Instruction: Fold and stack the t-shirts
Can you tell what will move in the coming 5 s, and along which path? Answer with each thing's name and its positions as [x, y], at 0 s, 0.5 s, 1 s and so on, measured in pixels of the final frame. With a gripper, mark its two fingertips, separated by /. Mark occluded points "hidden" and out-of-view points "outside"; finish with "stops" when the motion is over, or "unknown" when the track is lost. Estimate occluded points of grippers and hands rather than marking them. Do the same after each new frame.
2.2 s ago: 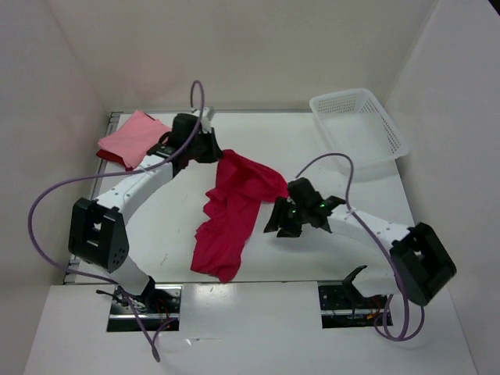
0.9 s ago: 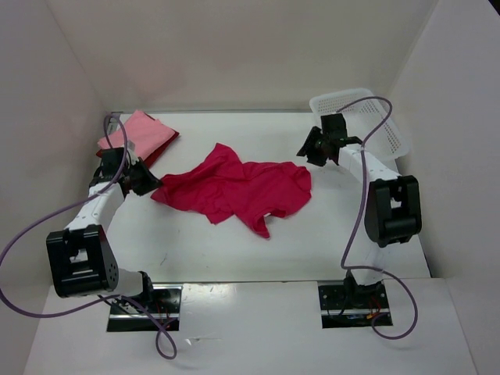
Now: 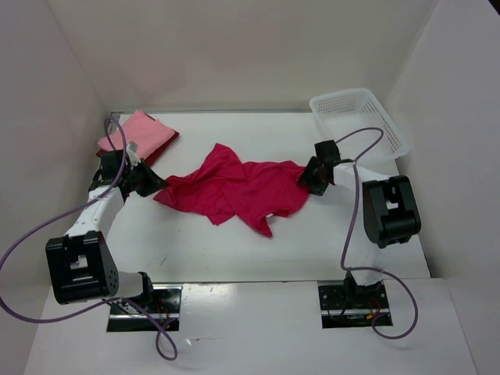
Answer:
crimson t-shirt: [237, 189] [256, 149] [272, 130] [263, 165] [247, 169] stops
left gripper: [170, 183]/[166, 187] [151, 143]/[148, 148] [135, 112]/[132, 117] [159, 159]/[156, 162] [160, 159]/[153, 168] [165, 163]/[156, 173] [173, 173]/[164, 182] [181, 184]/[171, 191] [180, 185]/[171, 193] stops
right gripper: [298, 184]/[306, 190] [335, 118]/[341, 125] [359, 66]/[363, 73] [304, 71]/[309, 77] [289, 103]/[296, 109] [288, 140]/[295, 145] [288, 176]/[294, 180] [288, 212]/[293, 216] [290, 217]/[295, 221] [292, 219]/[296, 223] [293, 220]/[298, 225]

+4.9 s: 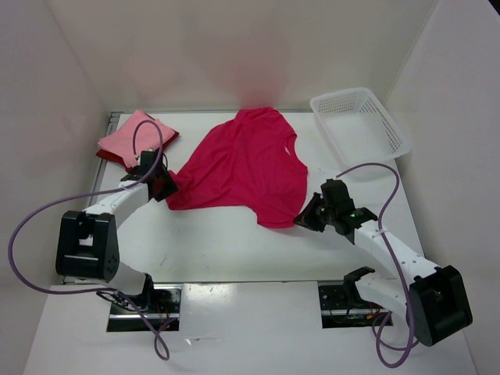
left gripper: [179, 187]/[170, 195] [186, 192]/[178, 199] [174, 184]/[170, 189] [174, 186]/[170, 192] [177, 188]/[171, 194] [178, 186]/[172, 192] [179, 184]/[173, 191] [177, 185]/[171, 192] [177, 185]/[171, 191] [170, 180]/[166, 185] [161, 179]/[155, 187]

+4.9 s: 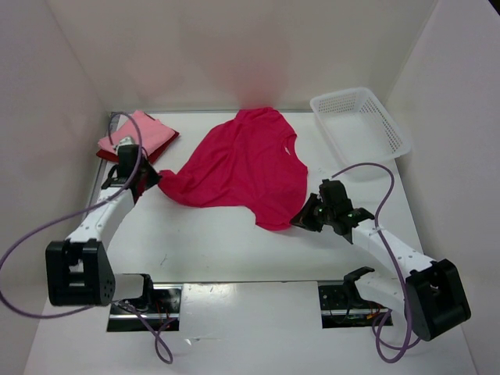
crimson t-shirt: [245, 168] [243, 170] [243, 170] [243, 170] [243, 170] [243, 170] [243, 169] [241, 151] [244, 145] [249, 146] [240, 112]
left gripper: [162, 177]/[159, 181] [153, 196]/[131, 227] [154, 200]/[144, 218] [152, 203]/[149, 209] [152, 202]/[148, 208] [152, 201]/[148, 207] [151, 198]/[148, 203] [134, 145]/[131, 150] [123, 95]/[121, 101] [145, 88]/[142, 93] [149, 84]/[146, 89]
right gripper: [290, 222]/[295, 227] [293, 223]/[299, 229] [293, 223]/[300, 229] [294, 230]/[303, 239] [289, 229]/[297, 238] [286, 222]/[295, 230] [290, 220]/[295, 225] [309, 151]/[313, 157] [334, 73]/[338, 81] [321, 54]/[326, 63] [309, 62]/[315, 70]

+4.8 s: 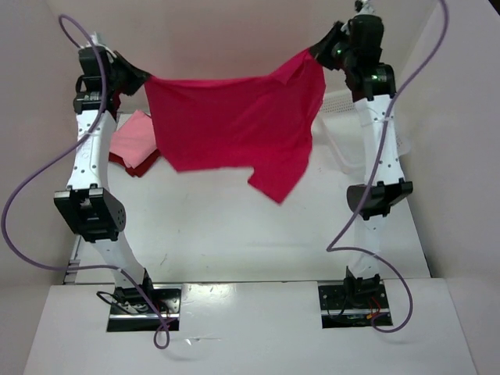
crimson t-shirt: [241, 122] [238, 97] [243, 140] [248, 168] [249, 173] [248, 168] [249, 165] [249, 162] [249, 162] [243, 164] [242, 165]
left gripper: [152, 74]/[148, 79] [145, 99]/[142, 103] [158, 164]/[155, 168] [163, 200]/[160, 204] [165, 193]/[162, 197] [167, 185]/[163, 189] [169, 173]/[158, 185] [167, 166]/[152, 183] [170, 193]/[161, 201] [159, 199]/[153, 204] [156, 201]/[152, 206]
right gripper: [309, 50]/[314, 58] [310, 81]/[316, 88] [309, 172]/[313, 177] [308, 221]/[312, 226] [310, 214]/[315, 218] [309, 177]/[314, 181] [306, 161]/[311, 165] [303, 145]/[310, 149] [310, 185]/[317, 192] [317, 195]/[324, 205] [314, 191]/[323, 201]

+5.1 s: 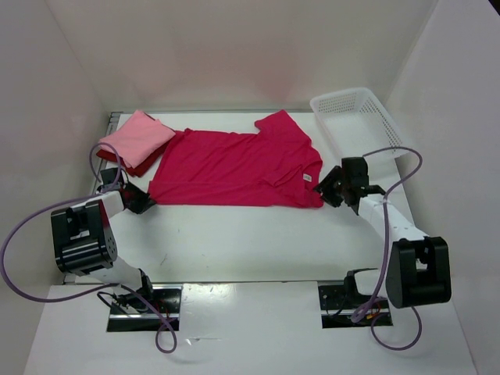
left gripper: [156, 202]/[152, 206] [157, 202]/[152, 206] [157, 199]/[151, 207] [157, 196]/[149, 208] [161, 191]/[152, 204] [180, 194]/[171, 203] [175, 193]/[167, 202] [167, 194]/[159, 204] [178, 194]/[171, 202] [191, 199]/[184, 204] [192, 201]/[185, 206]
right gripper: [313, 189]/[322, 199] [301, 192]/[310, 199] [307, 186]/[316, 194] [313, 180]/[323, 188] [316, 182]/[324, 190] [314, 200]/[319, 210] [318, 199]/[322, 206] [323, 200]/[328, 208] [302, 197]/[308, 203] [266, 206]/[272, 209] [259, 208]/[265, 210]

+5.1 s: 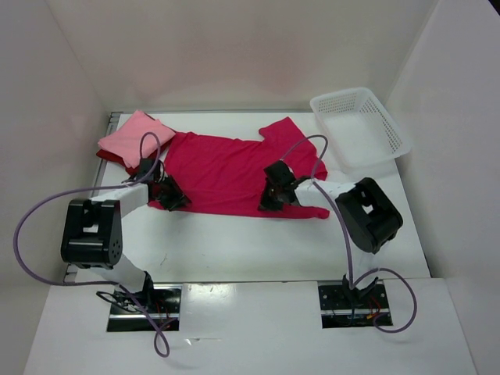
crimson t-shirt: [247, 173] [251, 185] [252, 187] [252, 187] [252, 187] [251, 188] [250, 190] [249, 191] [247, 194] [245, 197] [243, 199]
left gripper: [191, 201]/[185, 206] [186, 199]/[179, 205] [189, 210]/[183, 216] [183, 205]/[178, 209] [164, 179]/[160, 184] [179, 188]/[174, 193] [203, 201]/[197, 205] [214, 218]/[207, 222] [211, 229]/[205, 233] [210, 222]/[203, 227] [211, 206]/[204, 212]
right gripper: [259, 208]/[265, 210] [266, 217]/[273, 220] [255, 209]/[262, 211] [228, 211]/[235, 212] [184, 215]/[191, 217] [211, 210]/[217, 212] [250, 200]/[257, 204] [272, 213]/[279, 216] [283, 229]/[290, 233] [281, 226]/[289, 231] [273, 214]/[283, 220]

